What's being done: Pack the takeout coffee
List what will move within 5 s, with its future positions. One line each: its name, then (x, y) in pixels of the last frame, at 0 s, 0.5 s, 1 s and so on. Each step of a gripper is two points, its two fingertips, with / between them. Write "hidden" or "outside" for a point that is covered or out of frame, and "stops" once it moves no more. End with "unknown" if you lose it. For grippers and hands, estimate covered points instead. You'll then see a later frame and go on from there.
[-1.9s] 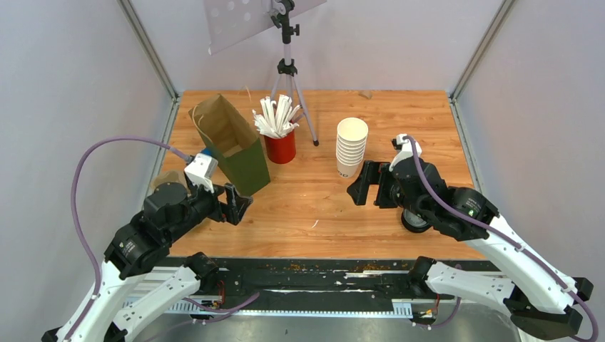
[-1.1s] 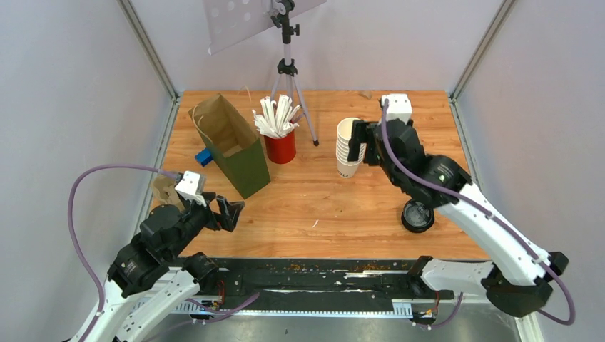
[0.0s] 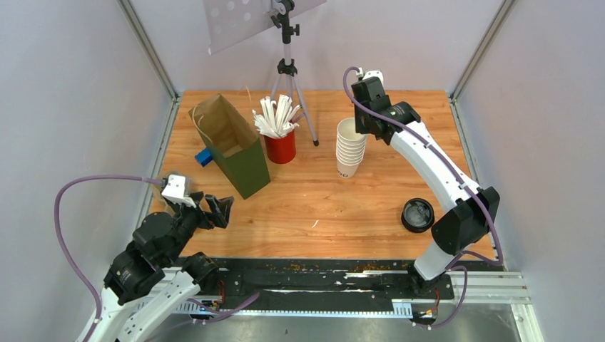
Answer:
white paper cup: (352, 137) (352, 137) (352, 137) (352, 137) (349, 136) (350, 135) (350, 124) (345, 123) (319, 203) (312, 218) (313, 218)
robot's right gripper: (363, 124)/(369, 124) (367, 123)/(369, 123) (364, 122)/(373, 121) (365, 124)/(370, 124) (365, 126)/(366, 126) (365, 125)/(367, 125) (366, 113)/(368, 112) (362, 108)/(363, 108) (327, 192)/(328, 191) (316, 207)/(319, 205) (336, 201)/(342, 199)

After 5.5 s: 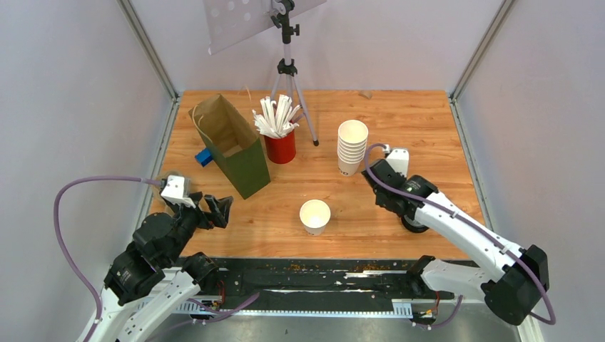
black plastic cup lid: (418, 214) (418, 214) (418, 214) (418, 214) (416, 210) (404, 202) (375, 197) (331, 199) (310, 201) stops
robot's left gripper: (203, 192)/(231, 196) (203, 192)/(231, 196) (202, 193)/(230, 196) (202, 193)/(230, 196) (202, 193)/(230, 196) (202, 193)/(230, 196) (218, 191)/(243, 199) (269, 190)/(283, 212) (296, 184)/(305, 217) stops
robot's right gripper: (385, 196)/(391, 197) (401, 207)/(408, 208) (402, 206)/(407, 207) (404, 206)/(405, 206) (405, 200)/(406, 201) (403, 196)/(404, 196) (374, 187)/(375, 188) (329, 200)/(329, 200) (312, 197)/(313, 197) stops

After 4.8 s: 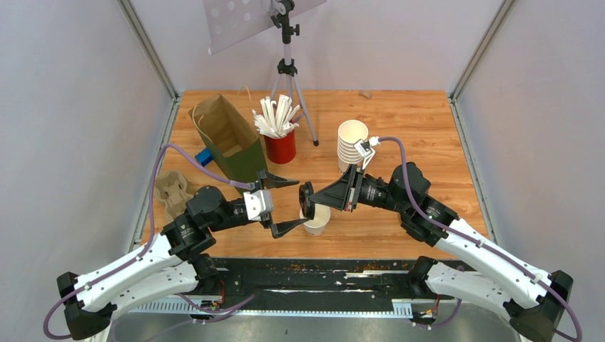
black plastic cup lid: (306, 200) (306, 201) (307, 202) (308, 200) (311, 196) (313, 208) stops
robot's left gripper: (300, 183)/(309, 217) (302, 184)/(310, 218) (302, 187)/(309, 216) (300, 188)/(309, 215) (303, 184)/(318, 203) (304, 195)/(322, 212) (306, 199)/(324, 215) (307, 201)/(324, 217) (309, 198)/(328, 216) (308, 192)/(329, 210) (283, 192)/(305, 201)
robot's right gripper: (309, 197)/(310, 197) (309, 198)/(309, 198) (309, 199)/(309, 199) (314, 201)/(319, 201) (337, 199)/(358, 199) (357, 201)/(381, 201) (361, 201)/(386, 202) (362, 201)/(386, 202) (360, 205)/(385, 205) (356, 208)/(379, 207) (333, 215)/(351, 213)

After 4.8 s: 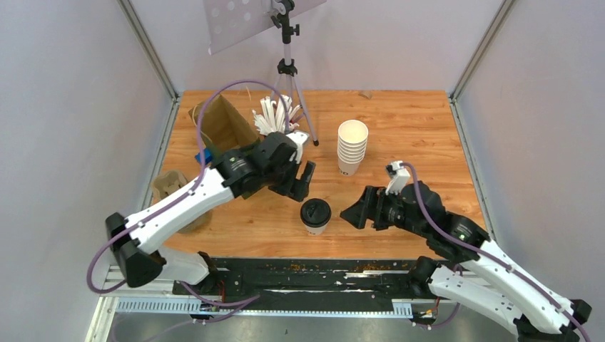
robot's left gripper: (284, 183)/(308, 194) (289, 197)/(308, 204) (294, 203)/(307, 208) (299, 207)/(309, 211) (300, 208)/(310, 212) (302, 209)/(311, 213) (303, 209)/(311, 213) (303, 209)/(311, 213) (303, 209)/(311, 213) (311, 205)/(321, 213) (308, 196)/(322, 206)
robot's right gripper: (340, 215)/(359, 213) (327, 212)/(342, 211) (328, 209)/(339, 208) (325, 212)/(336, 211) (326, 212)/(334, 211) (325, 209)/(330, 209) (327, 209)/(330, 208) (327, 209)/(330, 209) (327, 210)/(330, 210) (332, 202)/(338, 201) (335, 197)/(341, 195)

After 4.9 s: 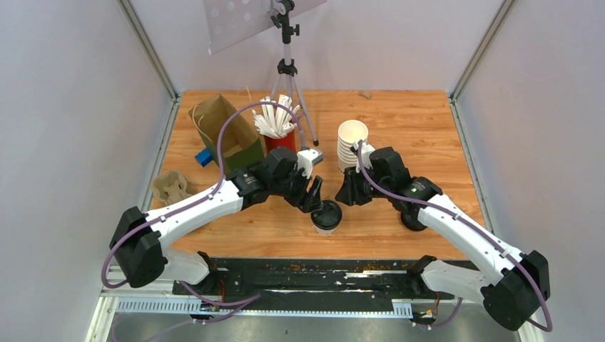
robot's left gripper: (308, 197)/(322, 207) (306, 209)/(317, 215) (311, 210)/(319, 214) (312, 210)/(319, 214) (313, 209)/(320, 213) (307, 183)/(324, 193) (268, 169)/(292, 183) (250, 189)/(274, 205) (237, 191)/(261, 208) (235, 189)/(259, 205) (233, 188)/(258, 204)
robot's right gripper: (336, 198)/(342, 196) (334, 199)/(339, 197) (335, 204)/(339, 203) (336, 206)/(339, 205) (337, 207)/(340, 206) (338, 192)/(355, 187) (353, 163)/(384, 158) (322, 202)/(347, 186) (316, 221)/(339, 203) stops

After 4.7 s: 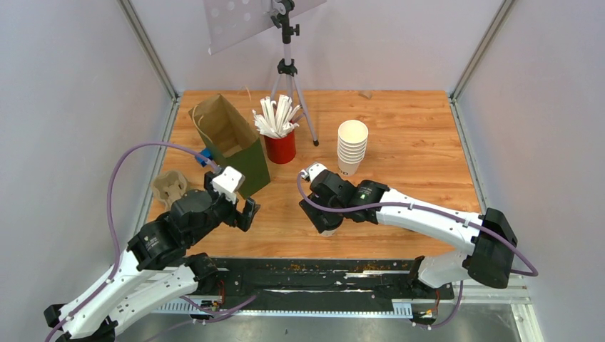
white paper cup: (327, 218) (336, 212) hidden (377, 195) (378, 194) (378, 193) (382, 194) (393, 184) (407, 166) (413, 167) (417, 170)
black plastic cup lid: (327, 214) (340, 206) hidden (392, 188) (392, 187) (391, 187) (395, 188) (406, 175) hidden hidden hidden
robot's right gripper: (316, 222)/(337, 205) (322, 217)/(343, 202) (339, 201)/(362, 191) (351, 195)/(374, 189) (383, 179)/(403, 180) (384, 179)/(399, 181) (389, 179)/(393, 180) (398, 170)/(402, 170) (412, 146)/(417, 145) (415, 152)/(419, 151) (410, 155)/(417, 153)

